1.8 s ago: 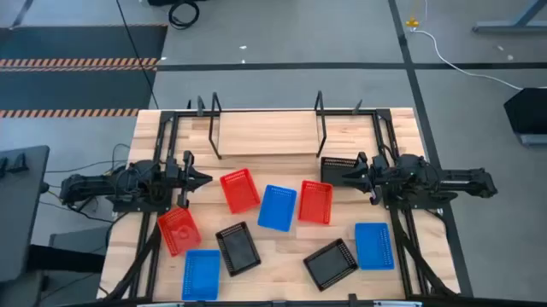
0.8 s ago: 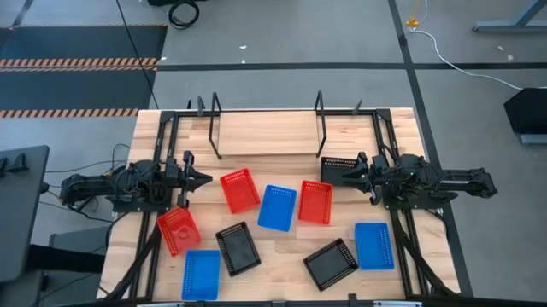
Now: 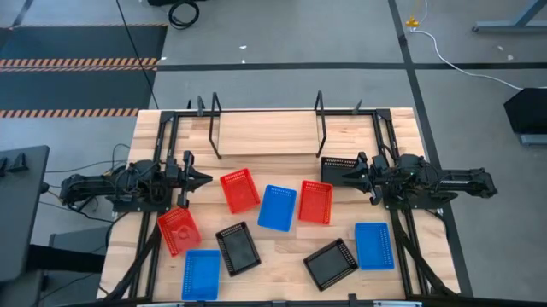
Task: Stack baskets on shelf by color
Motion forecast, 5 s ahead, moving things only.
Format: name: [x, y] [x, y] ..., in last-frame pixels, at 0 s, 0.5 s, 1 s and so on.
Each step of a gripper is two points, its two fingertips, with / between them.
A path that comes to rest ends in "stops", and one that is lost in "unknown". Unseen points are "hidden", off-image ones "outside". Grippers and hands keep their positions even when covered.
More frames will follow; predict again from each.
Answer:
robot's left gripper: [213, 178]/[213, 180] [213, 178]/[213, 180] [213, 178]/[213, 180] [213, 178]/[212, 180] [211, 176]/[211, 178] [210, 170]/[210, 172] [211, 170]/[211, 173] [212, 170]/[212, 173] [213, 170]/[213, 173] [226, 179]/[226, 182] [237, 189]/[237, 193]
robot's right gripper: [343, 181]/[341, 175] [343, 181]/[341, 175] [343, 181]/[341, 175] [343, 181]/[341, 175] [343, 181]/[341, 175] [343, 181]/[341, 175] [343, 180]/[342, 174] [361, 168]/[359, 161] [368, 164]/[365, 157] [366, 159]/[363, 153] [358, 163]/[356, 157]

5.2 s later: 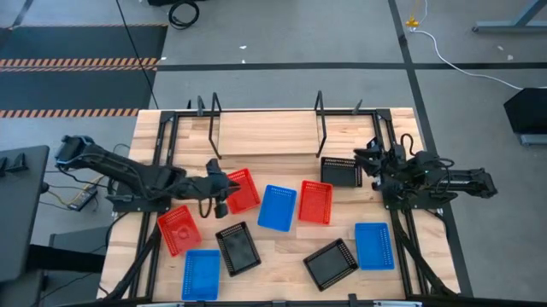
blue plastic basket: [277, 208] [277, 208] [277, 208] [277, 208] [278, 208] [277, 197] [269, 171] [249, 147] [239, 136] [234, 131] [232, 129]
robot's left gripper: [241, 185]/[242, 188] [247, 191]/[249, 201] [259, 204]/[259, 217] [268, 225]/[265, 237] [268, 224]/[266, 232] [278, 228]/[278, 229] [264, 191]/[264, 192] [245, 163]/[245, 163] [234, 151]/[234, 152] [230, 144]/[230, 145] [231, 144]/[232, 150]
robot's right gripper: [355, 153]/[354, 148] [359, 142]/[360, 137] stops

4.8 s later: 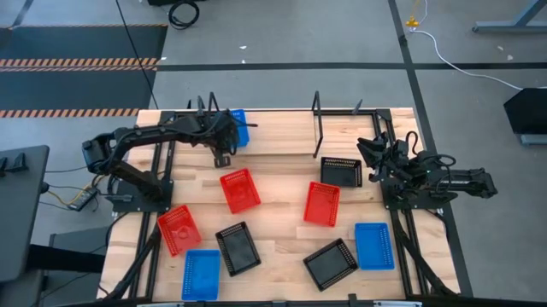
robot's left gripper: [230, 144]/[230, 148] [241, 141]/[242, 148] [256, 123]/[258, 129] [250, 131]/[252, 137] [251, 136]/[252, 142] [229, 115]/[232, 120] [229, 133]/[231, 139] [236, 139]/[237, 145] [238, 137]/[240, 142] [235, 128]/[237, 134] [241, 157]/[243, 163]

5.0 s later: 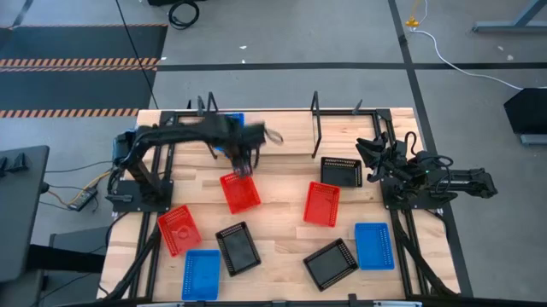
red plastic basket: [240, 190] [240, 190] [244, 190] [249, 191] [256, 180] [268, 154] [265, 137] [261, 133] stops
robot's left gripper: [241, 157]/[243, 163] [248, 195]/[250, 202] [247, 201]/[250, 212] [249, 208]/[250, 212] [267, 205]/[267, 206] [272, 174]/[272, 174] [270, 154]/[270, 154] [266, 151]/[266, 151] [266, 150]/[266, 152] [264, 145]/[264, 149] [268, 149]/[268, 154]

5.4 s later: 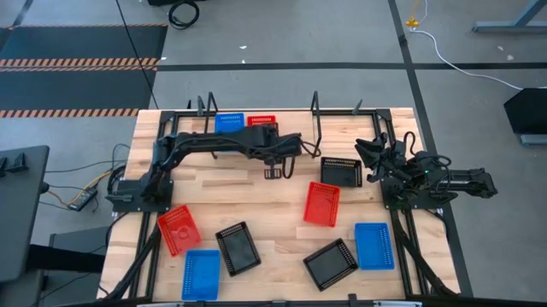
black plastic basket: [238, 249] [238, 249] [238, 249] [238, 249] [238, 249] [238, 249] [238, 249] [238, 249] [240, 245] [254, 223] [276, 187]
robot's left gripper: [277, 150]/[277, 156] [291, 201]/[290, 206] [281, 219]/[281, 224] [252, 242]/[253, 248] [259, 275]/[261, 283] [254, 271]/[257, 278] [252, 270]/[255, 276] [247, 265]/[251, 275] [251, 259]/[255, 267] [268, 238]/[268, 239] [291, 205]/[291, 206]
robot's right gripper: [356, 144]/[356, 139] [355, 144]/[356, 140] [353, 146]/[354, 141] [357, 140]/[358, 136] [358, 139]/[360, 134] [358, 139]/[360, 134] [359, 138]/[362, 133] stops

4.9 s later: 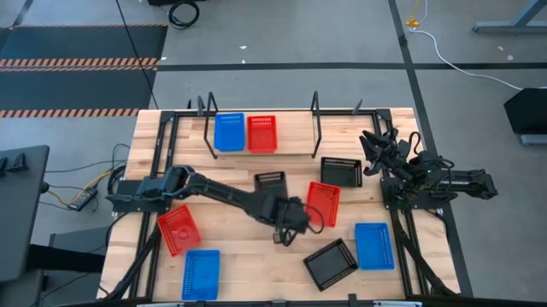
black plastic basket: [273, 195] [290, 154] [296, 133] [299, 127] [297, 133] stops
robot's left gripper: [285, 212]/[285, 213] [300, 175]/[300, 175] [306, 150]/[306, 151] [309, 144]/[309, 144] [308, 146]/[309, 148] [308, 145]/[308, 147] [307, 145]/[308, 147] [295, 144]/[295, 149] [294, 143]/[295, 151] [291, 141]/[292, 149] [289, 146]/[290, 153]

